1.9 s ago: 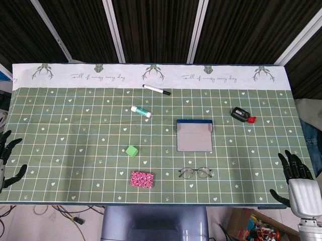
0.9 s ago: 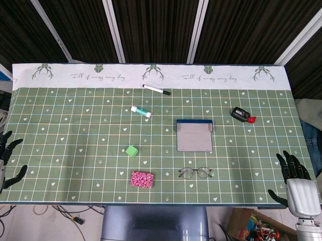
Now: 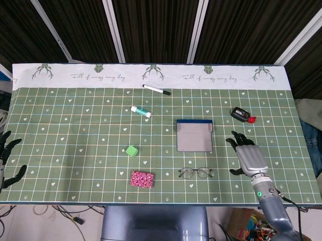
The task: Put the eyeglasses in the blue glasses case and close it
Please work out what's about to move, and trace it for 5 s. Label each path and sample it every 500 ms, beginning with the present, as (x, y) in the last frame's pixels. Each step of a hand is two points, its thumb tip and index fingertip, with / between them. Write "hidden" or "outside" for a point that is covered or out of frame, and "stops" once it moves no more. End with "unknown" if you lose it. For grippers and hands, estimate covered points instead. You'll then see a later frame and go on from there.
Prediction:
thin-framed eyeglasses: (195, 173) (195, 173) (195, 173) (195, 173) (195, 173) (195, 173) (195, 173) (195, 173) (195, 172) (194, 172) (194, 166)
right robot hand: (230, 171)/(226, 140) (205, 172)/(202, 155) (199, 173)/(197, 158) (198, 172)/(197, 160) (195, 174)/(194, 163) (194, 173)/(194, 164) (195, 171)/(195, 165) (195, 170)/(195, 166) (195, 169)/(195, 168) (194, 170)/(194, 168) (195, 165)/(194, 164)

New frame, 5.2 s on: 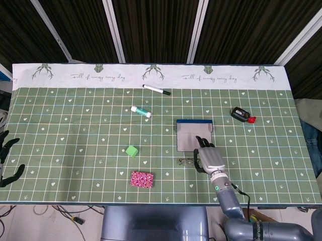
thin-framed eyeglasses: (195, 162) (194, 152) (195, 138) (196, 134) (195, 133) (194, 131) (194, 131) (196, 131) stops
right robot hand: (196, 162)/(195, 161) (194, 152)/(194, 150) (195, 139)/(195, 137) (196, 134)/(196, 132) (195, 132)/(195, 130) (194, 131)/(194, 129) (194, 130)/(194, 128) (196, 130)/(195, 128) (197, 132)/(196, 128) (197, 134)/(195, 126) (198, 142)/(197, 127)

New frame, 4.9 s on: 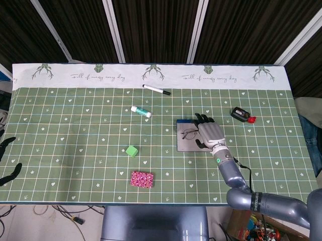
thin-framed eyeglasses: (197, 133) (197, 133) (197, 133) (197, 133) (197, 133) (197, 133) (197, 132) (197, 130) (197, 127) stops
right robot hand: (196, 140)/(197, 127) (206, 151)/(200, 129) (207, 153)/(201, 132) (205, 153)/(199, 132) (204, 152)/(199, 132) (204, 152)/(198, 132) (204, 152)/(199, 132) (203, 150)/(198, 130) (204, 147)/(198, 127) stops

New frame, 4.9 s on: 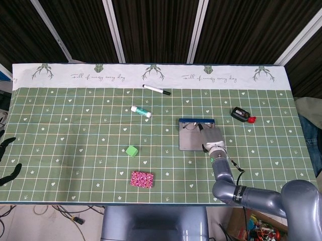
thin-framed eyeglasses: (198, 126) (198, 126) (198, 126) (198, 126) (198, 126) (198, 126) (198, 126) (198, 126) (198, 125) (198, 123) (197, 119)
blue glasses case with grey lining: (197, 135) (197, 135) (197, 135) (197, 135) (197, 135) (197, 135) (197, 135) (197, 135) (197, 134) (196, 130) (195, 124)
right robot hand: (203, 145)/(199, 124) (203, 152)/(198, 128) (200, 154)/(196, 124) (199, 154)/(196, 124) (198, 155)/(194, 125) (199, 153)/(195, 124) (198, 151)/(195, 124) (198, 152)/(196, 125) (199, 151)/(197, 125) (199, 146)/(197, 124) (198, 139)/(196, 120)

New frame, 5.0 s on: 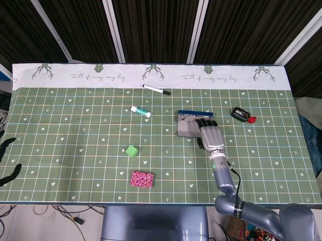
thin-framed eyeglasses: (197, 119) (197, 118) (197, 118) (197, 118) (197, 118) (195, 126) (195, 136) hidden hidden hidden hidden
blue glasses case with grey lining: (195, 124) (195, 120) (195, 120) (195, 120) (195, 121) (193, 127) (193, 137) (194, 136) (195, 135) (198, 134) (198, 134)
right robot hand: (198, 139)/(196, 120) (198, 132)/(196, 118) (196, 132)/(195, 127) (195, 132)/(196, 129) (195, 132)/(196, 130) (195, 137)/(195, 135) (199, 144)/(198, 141) (197, 140)/(196, 136) (199, 136)/(198, 131) (201, 134)/(199, 126) (201, 134)/(197, 114)

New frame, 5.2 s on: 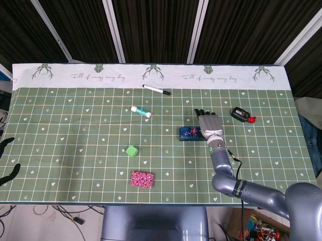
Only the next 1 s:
right robot hand: (201, 134)/(196, 110) (212, 139)/(213, 107) (247, 164)/(252, 128)

